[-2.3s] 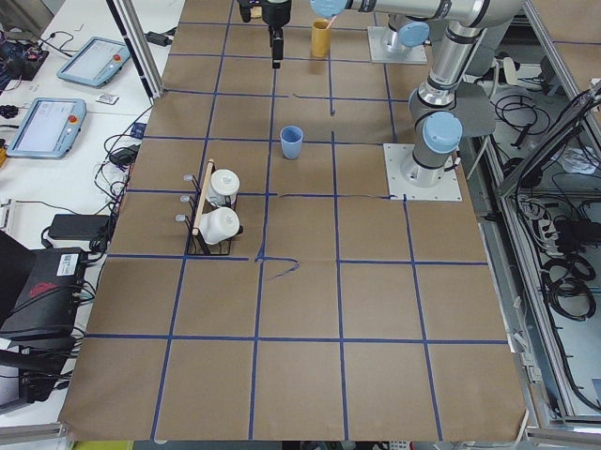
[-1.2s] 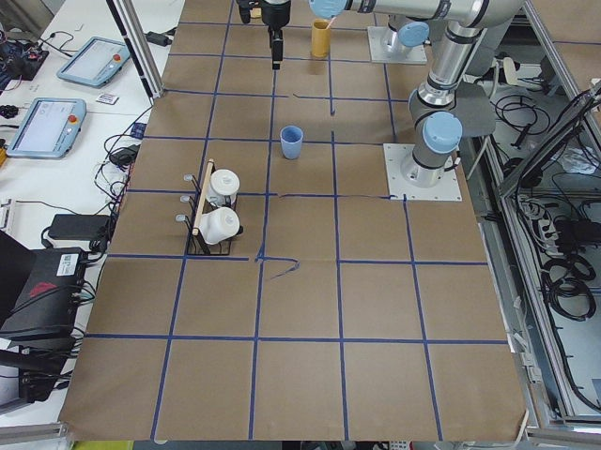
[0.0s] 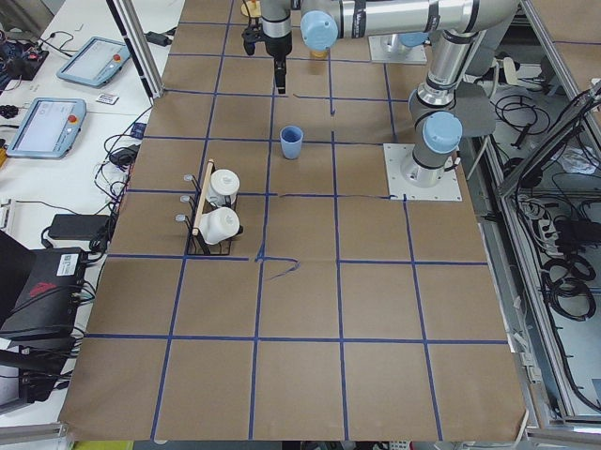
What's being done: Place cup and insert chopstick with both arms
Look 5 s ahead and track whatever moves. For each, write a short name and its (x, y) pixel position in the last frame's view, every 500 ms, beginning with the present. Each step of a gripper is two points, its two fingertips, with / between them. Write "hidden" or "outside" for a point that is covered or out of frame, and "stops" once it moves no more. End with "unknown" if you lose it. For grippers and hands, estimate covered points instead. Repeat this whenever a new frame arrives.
light blue cup: (291, 143) (291, 143) (291, 143) (286, 139) (272, 122) (255, 96) (250, 87) stops
robot's left gripper: (282, 93)/(282, 74) (290, 132)/(290, 114) (292, 140)/(292, 127) (289, 133)/(289, 132) (275, 115)/(275, 114) (256, 87)/(256, 86) (253, 81)/(253, 81) (251, 76)/(251, 72) (244, 75)/(247, 60) (250, 74)/(251, 57) (271, 69)/(272, 51)
robot's right gripper: outside outside outside (325, 13)/outside (330, 24)/(340, 9) (331, 24)/(339, 12) (335, 21)/(336, 19) (334, 20)/(335, 19) (330, 19)/(331, 17) (326, 12)/(327, 11) (325, 1)/outside

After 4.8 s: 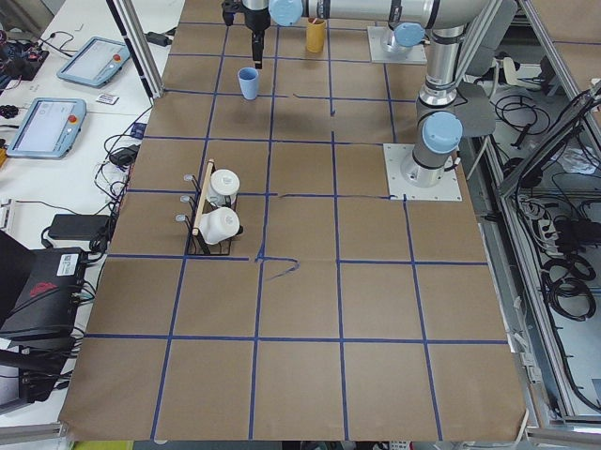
pink chopstick: hidden hidden hidden hidden (256, 22) (256, 31) (256, 40) (256, 48) (258, 54) (260, 60) (259, 65)
robot's left gripper: (260, 69)/(261, 52) (282, 72)/(281, 53) stops
robot's right gripper: (326, 7)/(327, 5) outside outside outside (268, 3)/(270, 2) (260, 17)/(262, 17) (260, 28)/(262, 28) (260, 37)/(262, 37) (261, 47)/(263, 46) (263, 51)/(265, 50) (264, 54)/(266, 53)

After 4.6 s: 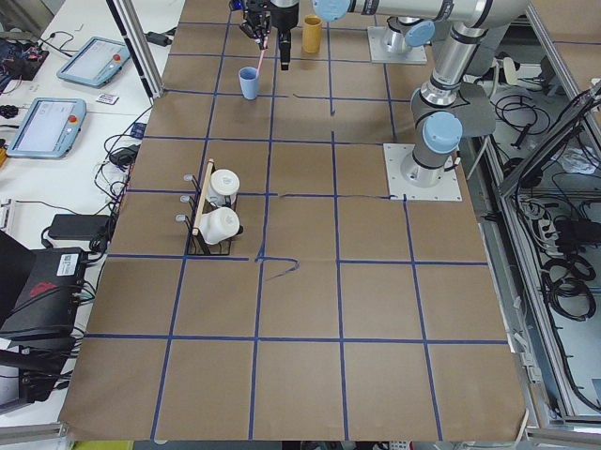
pink chopstick: (260, 62) (259, 66) (257, 70) stops
robot's right gripper: (264, 52)/(266, 51) (264, 54)/(267, 53) (253, 47)/(266, 43) (247, 17)/(259, 13) outside outside outside outside outside outside outside

